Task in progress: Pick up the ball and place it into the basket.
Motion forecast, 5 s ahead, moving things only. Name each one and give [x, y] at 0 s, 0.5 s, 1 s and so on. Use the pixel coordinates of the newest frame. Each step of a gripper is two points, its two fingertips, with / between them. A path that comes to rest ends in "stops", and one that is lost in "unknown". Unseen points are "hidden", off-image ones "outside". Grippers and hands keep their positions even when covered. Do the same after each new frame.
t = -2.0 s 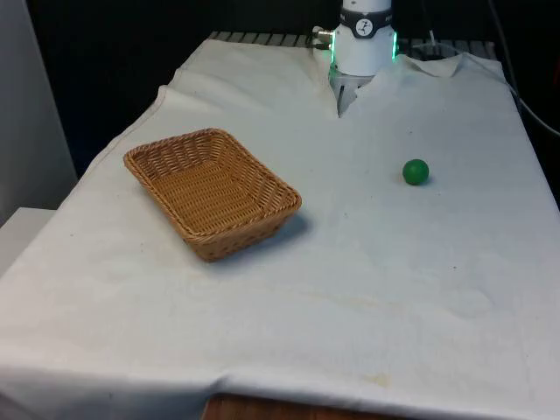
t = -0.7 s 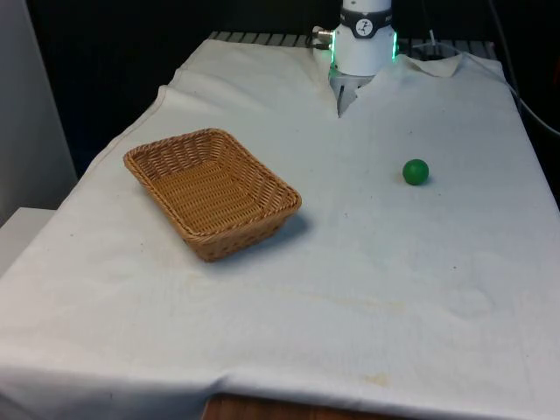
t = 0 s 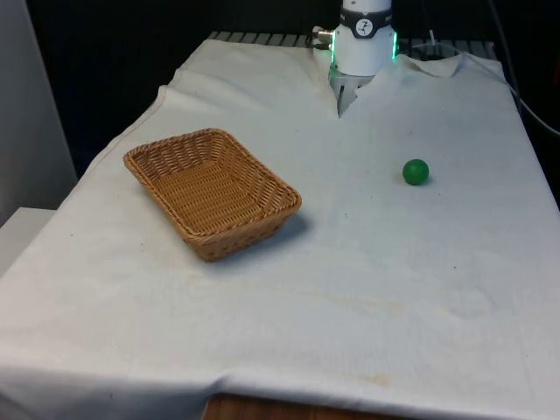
gripper: outside [342, 3]/[406, 3] [346, 20]/[410, 20] [354, 42]/[418, 42] [363, 64]/[425, 64] [371, 85]/[432, 86] [380, 105]/[440, 107] [388, 125]/[447, 129] [387, 143]/[444, 147] [386, 159]/[442, 164] [384, 169]/[440, 175]

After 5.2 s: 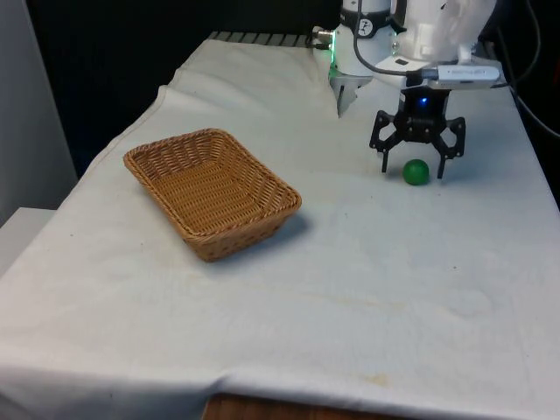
green ball: [416, 172] [416, 172] [418, 161] [420, 150] [431, 122] [442, 94] [448, 65] [448, 38] [435, 33] [405, 53] [368, 83]
gripper: [383, 171]/[439, 178] [386, 173]/[437, 179] [395, 166]/[436, 170] [404, 158]/[436, 161] [414, 132]/[447, 133] [424, 105]/[459, 104] [431, 77]/[467, 75] [428, 51]/[467, 49] [414, 47]/[455, 44] [384, 67]/[426, 64] [348, 96]/[388, 94]

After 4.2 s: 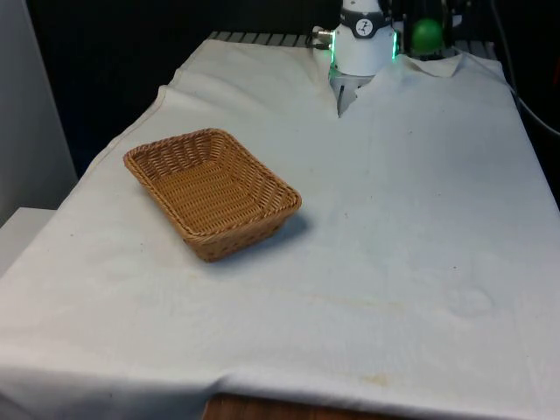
green ball: [427, 36] [390, 65] [353, 94] [320, 118] [289, 138] [257, 159] [233, 178] [227, 190] [223, 190] [225, 171] [226, 172]
gripper: [406, 50]/[448, 46] [370, 79]/[411, 76] [334, 107]/[374, 105] [301, 130]/[339, 130] [270, 149]/[307, 150] [239, 168]/[274, 172] [215, 185]/[248, 191] [205, 190]/[249, 199] [196, 188]/[253, 200] [193, 172]/[253, 185] [199, 140]/[261, 149]

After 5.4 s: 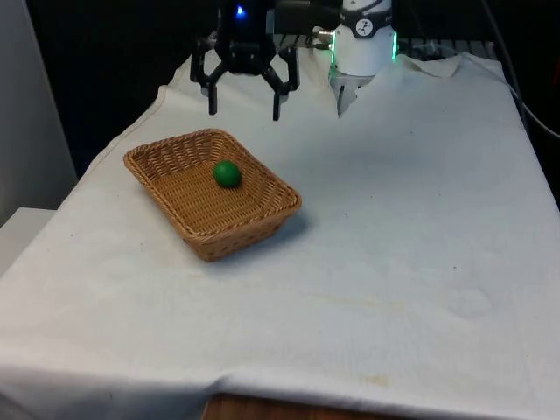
gripper: [213, 113]/[276, 119] [232, 84]/[295, 87] [254, 60]/[317, 58] [276, 39]/[339, 34] [297, 24]/[361, 14] [313, 11]/[377, 1] outside outside outside outside outside

